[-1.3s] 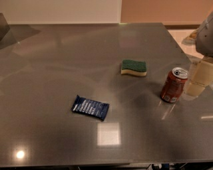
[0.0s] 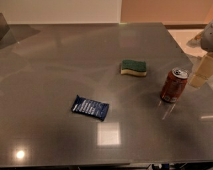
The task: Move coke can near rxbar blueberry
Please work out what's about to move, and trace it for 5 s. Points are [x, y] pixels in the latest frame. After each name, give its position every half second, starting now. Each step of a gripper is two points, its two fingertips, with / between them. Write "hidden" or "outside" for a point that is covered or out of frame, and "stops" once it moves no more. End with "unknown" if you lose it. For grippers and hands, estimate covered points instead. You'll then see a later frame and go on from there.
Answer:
red coke can: [174, 85] [174, 85] [174, 85] [172, 84] [170, 83] [163, 82] [149, 83] [134, 83] [124, 84] [120, 86] [119, 88]
robot gripper: [191, 88]/[187, 44] [188, 93]/[184, 51] [185, 97]/[181, 57] [180, 93]/[177, 62] [175, 89]/[172, 66] [167, 86]/[165, 69] [152, 87]/[149, 69] [136, 87]/[134, 69] [126, 88]/[124, 70] [121, 90]/[120, 72] [121, 92]/[119, 74]

